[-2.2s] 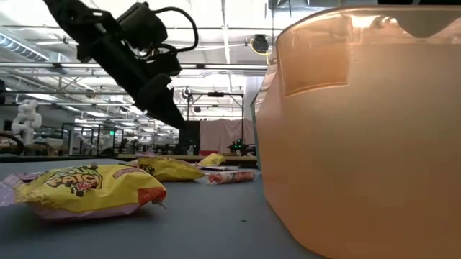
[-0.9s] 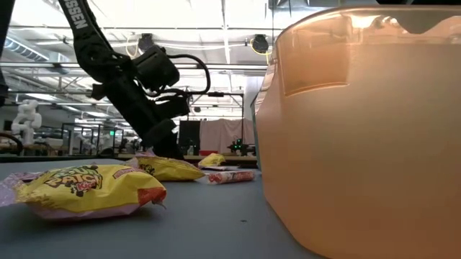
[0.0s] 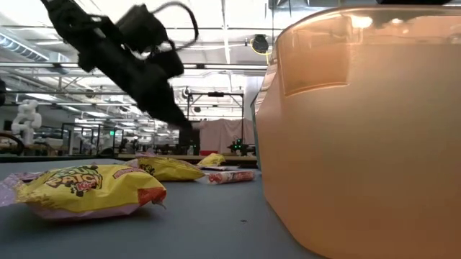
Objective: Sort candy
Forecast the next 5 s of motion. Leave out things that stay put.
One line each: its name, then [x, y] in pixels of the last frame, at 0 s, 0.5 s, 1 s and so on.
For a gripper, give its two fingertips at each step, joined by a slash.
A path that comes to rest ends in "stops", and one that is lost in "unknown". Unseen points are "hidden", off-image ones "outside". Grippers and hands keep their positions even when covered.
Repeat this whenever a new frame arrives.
pink wrapped candy roll: [189, 126] [184, 77] [180, 38] [177, 37] [175, 36] [171, 37] [168, 41] [175, 32] hidden hidden hidden
robot's left gripper: [190, 126]/[190, 125] [200, 60]/[198, 55] [187, 34]/[181, 27] [182, 30]/[176, 22] [182, 32]/[176, 24] [181, 34]/[175, 25] [183, 53]/[163, 28] [186, 39]/[166, 5] [190, 22]/outside [192, 21]/[177, 2] [191, 23]/[178, 1]
robot's right gripper: [389, 26]/[365, 40] [290, 7]/[281, 12] [221, 35]/[219, 22] [188, 42]/[188, 27] [183, 42]/[183, 36] [183, 40]/[183, 38] [185, 47]/[185, 46] [198, 38]/[198, 37] outside outside outside

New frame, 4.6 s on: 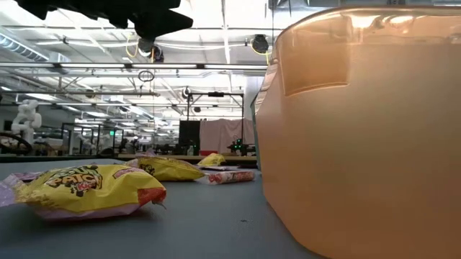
robot's left gripper: [192, 21]/[178, 1] [191, 23]/[178, 1] [191, 23]/[178, 1] [191, 23]/[178, 1] [191, 24]/outside [190, 26]/[177, 1] [197, 47]/[180, 14] [224, 101]/[229, 92] [223, 150]/[232, 157] [233, 173]/[245, 183] [225, 182]/[227, 187]
robot's right gripper: outside outside outside outside outside outside [420, 77]/[412, 83] outside/[431, 96] outside/[433, 97] stops

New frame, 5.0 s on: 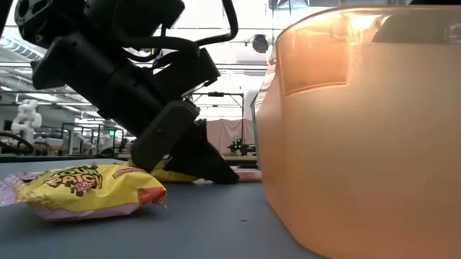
pink wrapped candy roll: [235, 177] [230, 166] [218, 125] hidden hidden hidden hidden hidden hidden hidden hidden
yellow candy bag: [166, 170] [158, 170] [153, 168] stops
robot's left gripper: [225, 182]/[227, 187] [216, 171]/[216, 173] [201, 104]/[201, 105] outside outside outside outside outside outside outside outside
robot's right gripper: outside/[431, 98] outside/[430, 96] [423, 75]/[392, 88] [324, 57]/[313, 62] [301, 50]/[296, 48] [308, 50]/[302, 53] [304, 49]/[299, 51] [278, 6]/[282, 9] outside outside outside

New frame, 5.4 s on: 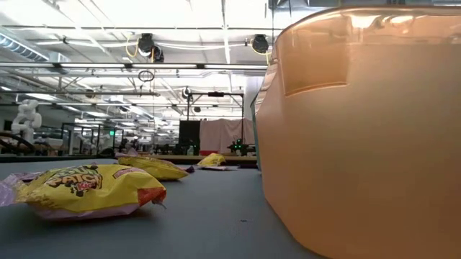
yellow candy bag: [153, 168] [153, 168] [153, 168] [153, 168] [154, 168] [157, 169] [159, 169] [160, 168] [158, 167] [182, 109] [212, 26]
robot's left gripper: outside outside outside [187, 25]/[177, 5] [157, 107]/[142, 105] [135, 166]/[116, 179] [145, 145]/[137, 151] [155, 146]/[146, 158] [145, 162]/[144, 163] [167, 111]/[167, 111] [203, 7]/[203, 7]
robot's right gripper: outside outside [440, 72]/[426, 80] [445, 74]/[403, 98] outside outside/[443, 85] outside/[434, 80] outside/[424, 79] outside/[423, 78] [419, 33]/[373, 62] outside

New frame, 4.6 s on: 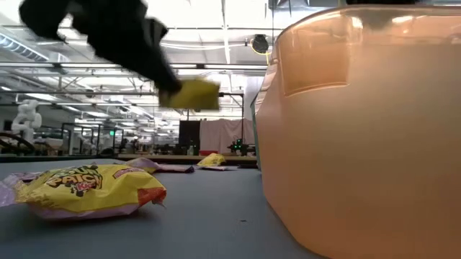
yellow candy bag: [189, 95] [218, 9] [221, 8] [221, 13] [223, 20] [243, 13] [279, 2] hidden hidden hidden hidden
robot's left gripper: [179, 86]/[178, 86] outside outside outside outside outside [203, 25]/[201, 23] [197, 63]/[193, 66] [198, 67]/[193, 65] [220, 90]/[218, 84] [213, 86]/[206, 77]
robot's right gripper: [368, 5]/[336, 34] outside outside outside [229, 8]/[228, 9] outside outside outside [342, 20]/[340, 20] [367, 22]/[364, 25] [404, 27]/[398, 31]

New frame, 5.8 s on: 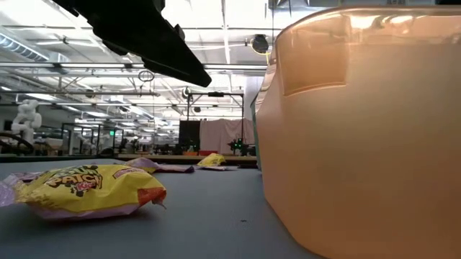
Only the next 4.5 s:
robot's left gripper: [207, 81]/[197, 70] [206, 81]/[195, 69] [205, 80]/[193, 68] [205, 80]/[193, 68] [205, 80]/[194, 67] [205, 80]/[193, 68] [209, 69]/[204, 58] [196, 49]/[190, 35] [133, 121]/[127, 128] [123, 144]/[118, 153]
robot's right gripper: outside outside outside outside [453, 99]/[449, 100] [325, 43]/[325, 43] [317, 121]/[317, 121] [317, 128]/[317, 126] [328, 100]/[327, 101] [328, 86]/[327, 89]

